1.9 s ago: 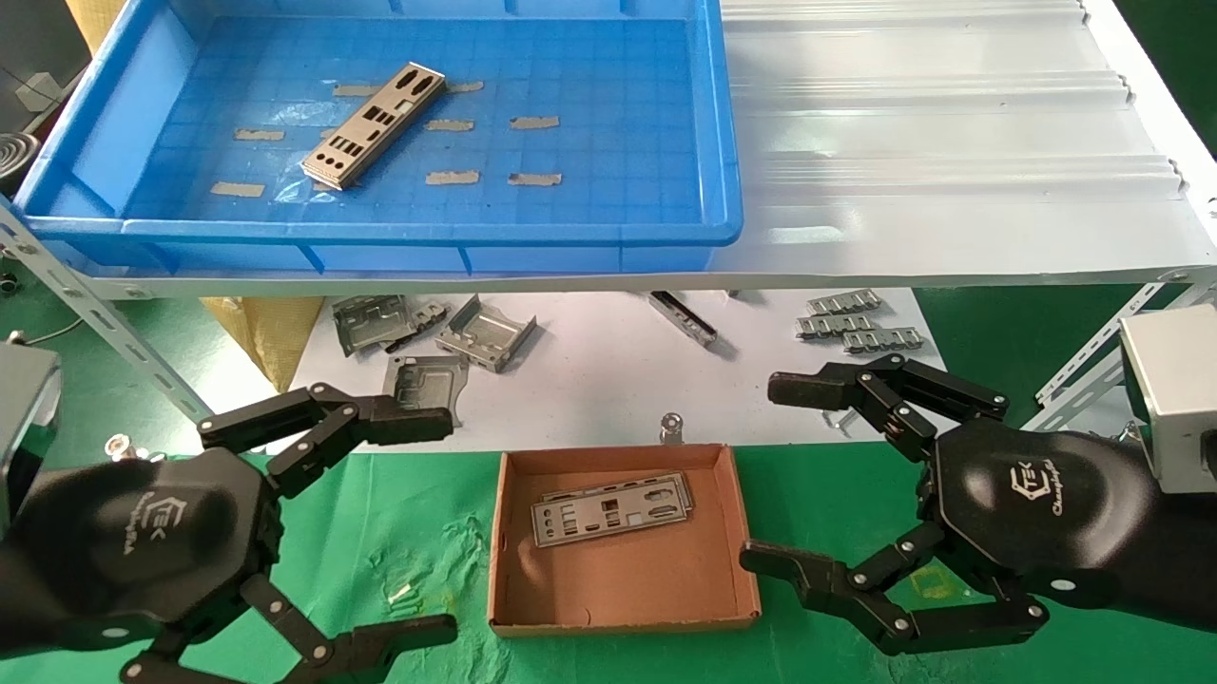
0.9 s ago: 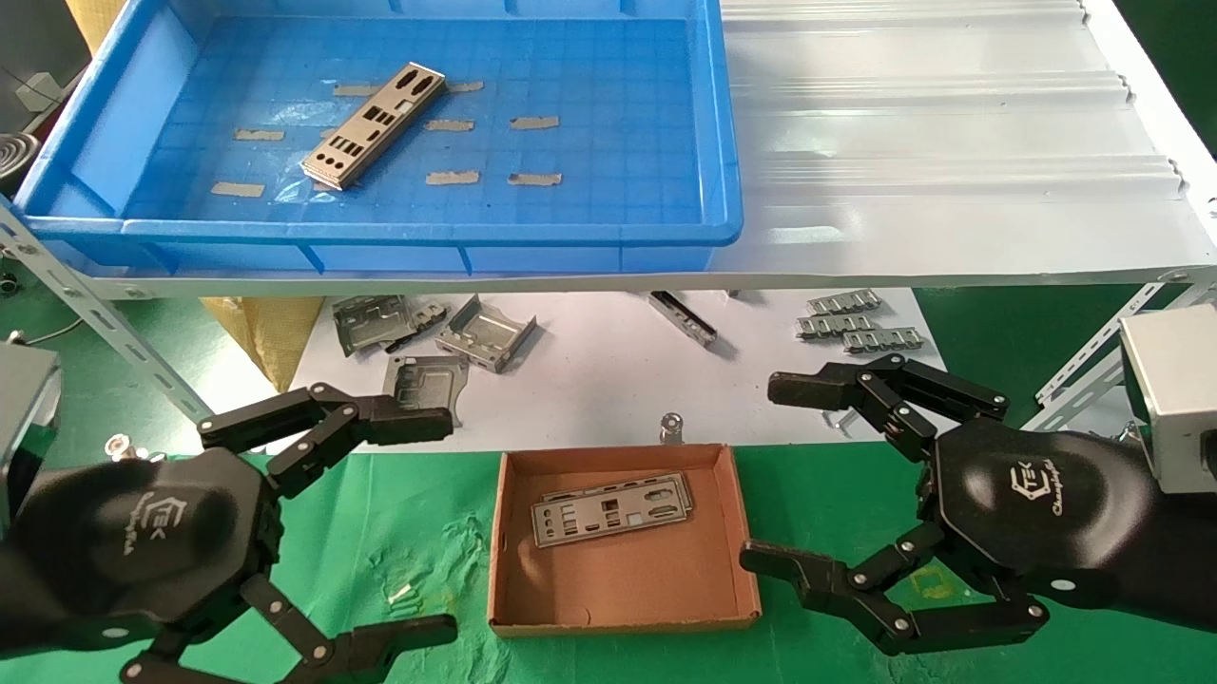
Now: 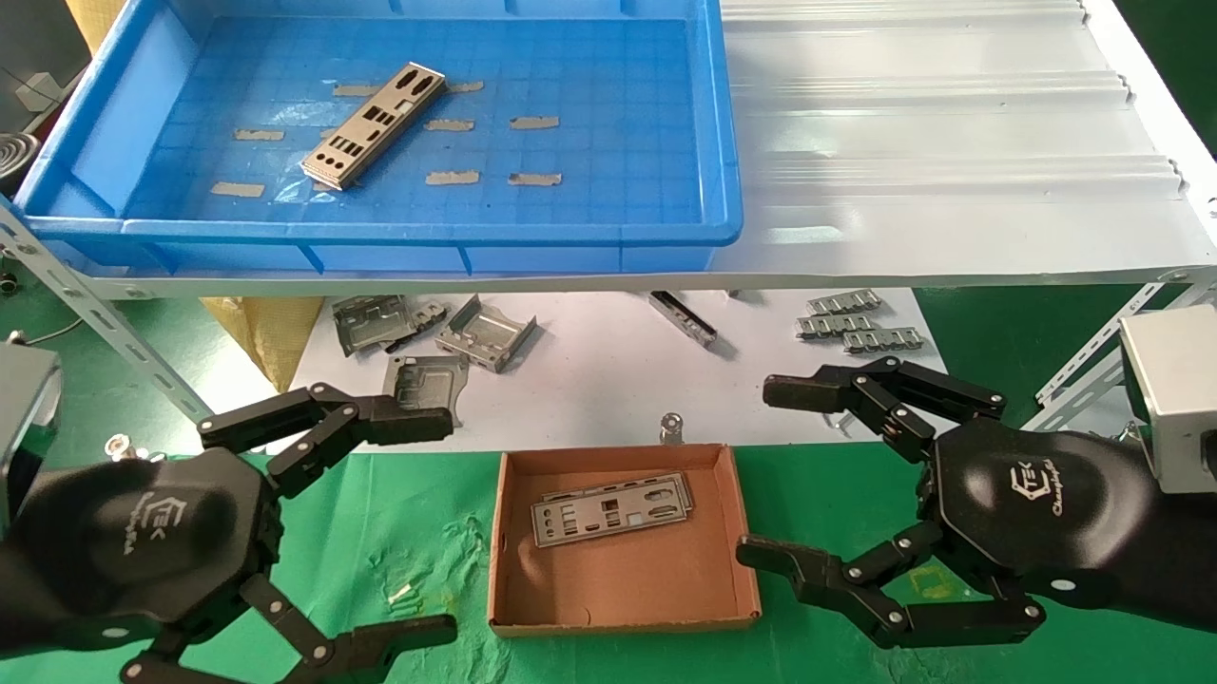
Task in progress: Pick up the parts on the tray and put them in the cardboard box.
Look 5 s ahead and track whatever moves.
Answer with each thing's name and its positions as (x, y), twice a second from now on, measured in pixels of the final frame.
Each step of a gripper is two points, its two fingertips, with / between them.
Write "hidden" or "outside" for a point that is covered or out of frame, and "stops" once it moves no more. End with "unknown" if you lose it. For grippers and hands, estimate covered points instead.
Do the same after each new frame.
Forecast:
metal I/O shield plate: (375, 124) (375, 124) (375, 124) (375, 124) (375, 124) (375, 124) (375, 124) (375, 124) (375, 124) (396, 130) (449, 147)
robot's left gripper: (440, 609)/(439, 445) (440, 609)/(439, 445) (440, 609)/(439, 445) (441, 561)/(435, 406) (456, 202)/(410, 109) (452, 115)/(398, 50) (442, 115)/(384, 64) (432, 113)/(372, 67) (427, 112)/(374, 74) (421, 103)/(390, 80) (414, 60)/(391, 43)
robot's right gripper: (749, 547)/(764, 385) (735, 520)/(748, 401) (724, 480)/(731, 430) (724, 460)/(726, 448) (724, 458)/(725, 450) (724, 458)/(725, 450) (724, 458)/(725, 449) (724, 471)/(728, 438) (730, 506)/(741, 410) (745, 541)/(760, 389) (751, 551)/(767, 383)

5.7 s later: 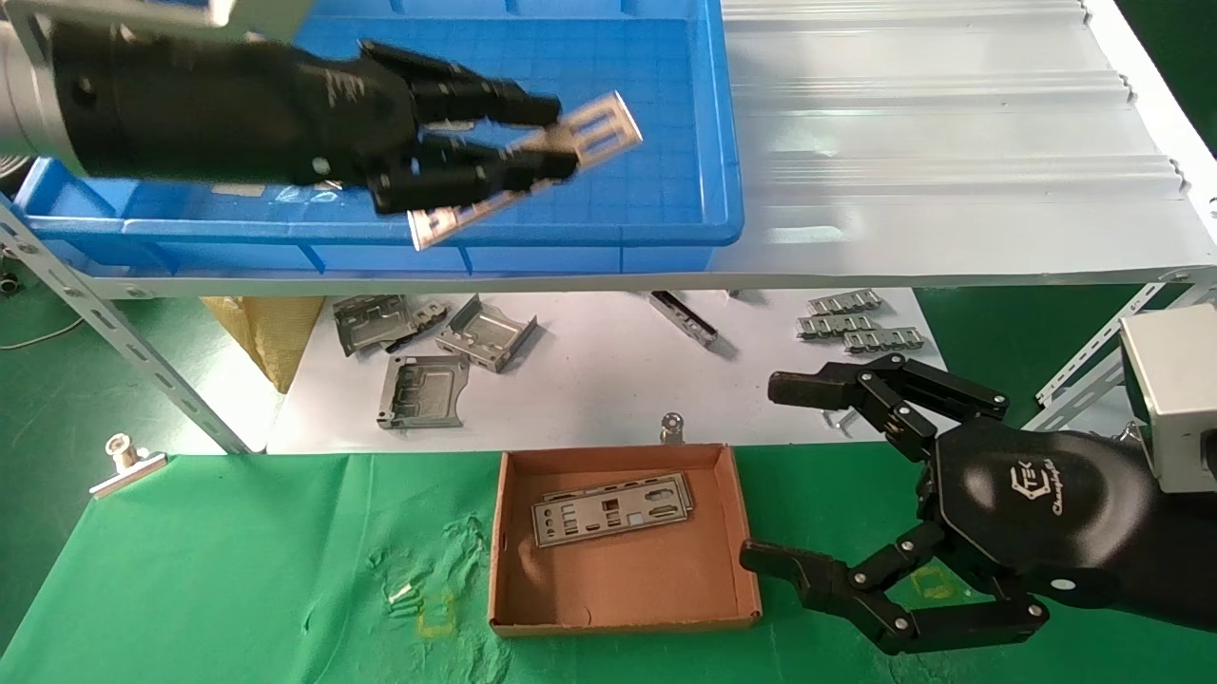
metal I/O shield plate: (523, 171) (567, 337) (610, 503) stops
robot's left gripper: (557, 170)/(547, 138) (627, 420)/(625, 389) (644, 502)/(641, 472) (652, 514)/(650, 484) (668, 521)/(661, 468) (663, 530)/(651, 447) (626, 501)/(608, 409) (570, 480)/(549, 382) (510, 497)/(491, 382) (452, 581)/(447, 428) (434, 626)/(436, 454)

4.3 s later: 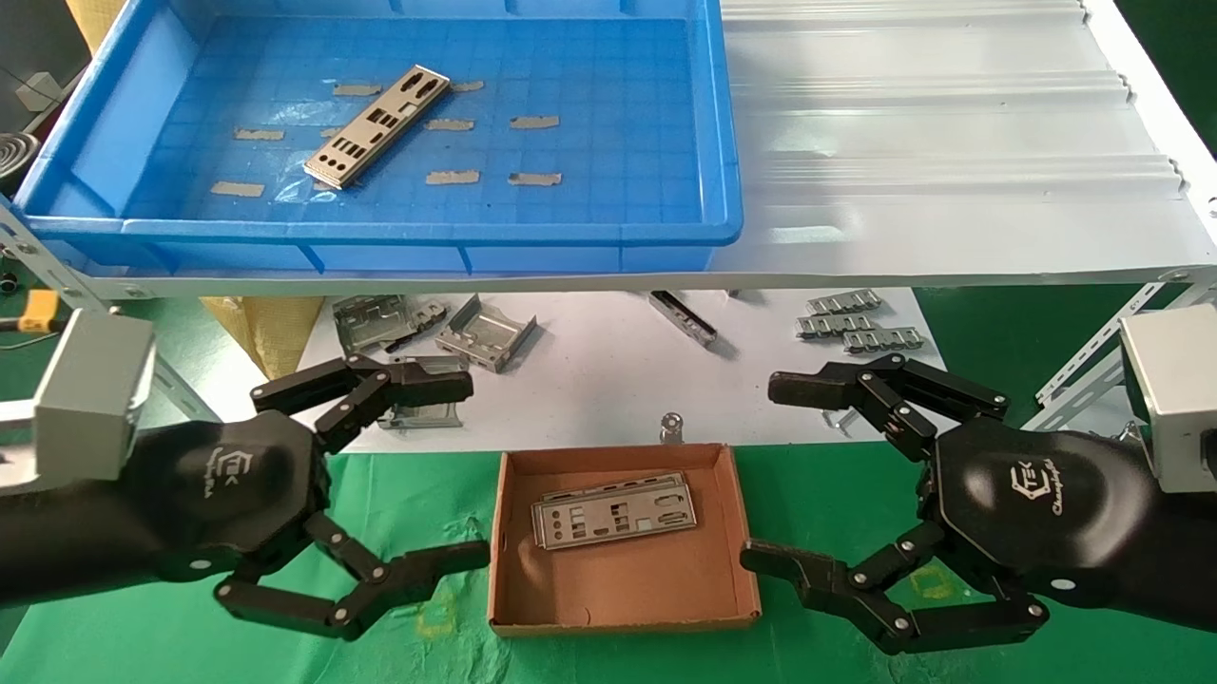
robot's left gripper: (473, 539)/(461, 404) (435, 625)/(437, 453) (437, 617)/(438, 449) stops

